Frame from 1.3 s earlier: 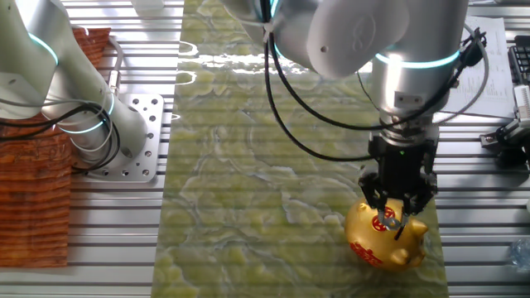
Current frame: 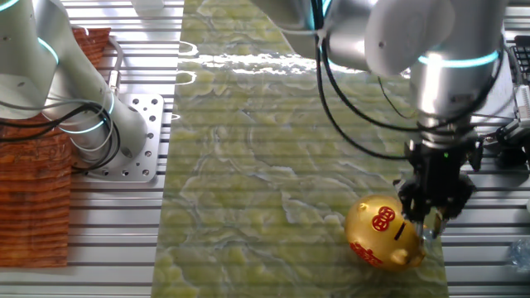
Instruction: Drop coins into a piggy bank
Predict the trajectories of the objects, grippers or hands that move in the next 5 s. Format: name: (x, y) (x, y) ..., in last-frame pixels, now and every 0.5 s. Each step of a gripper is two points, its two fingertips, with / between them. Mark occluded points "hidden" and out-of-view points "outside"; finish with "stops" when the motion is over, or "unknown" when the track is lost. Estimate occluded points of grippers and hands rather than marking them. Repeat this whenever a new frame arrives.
silver coin: (428, 234) (417, 233) (406, 232) (397, 233) (403, 230) (405, 229) (407, 229) (412, 228) stops
gripper: (422, 231)/(435, 230) (411, 218)/(423, 216) (392, 223)/(403, 219) (391, 233)/(403, 228) (398, 230)/(410, 226) (399, 228)/(411, 223) (401, 226)/(413, 221) (407, 229)/(418, 223) stops

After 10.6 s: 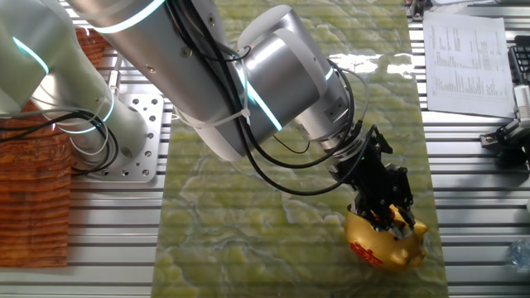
gripper: (401, 235)/(409, 226) (401, 235)/(409, 226) (401, 235)/(408, 226) (401, 235)/(408, 226) (401, 235)/(408, 226) (401, 235)/(408, 226) (401, 234)/(408, 225) (398, 236)/(410, 221) (402, 232)/(414, 217) (419, 217)/(426, 210) (427, 203)/(427, 203)

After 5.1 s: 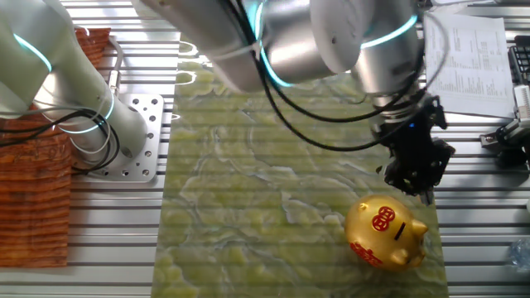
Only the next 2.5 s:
gripper: (427, 202)/(427, 202) (422, 192)/(422, 192) (419, 187)/(419, 187) (416, 181)/(416, 181) (408, 170)/(408, 170) (403, 159)/(403, 159)

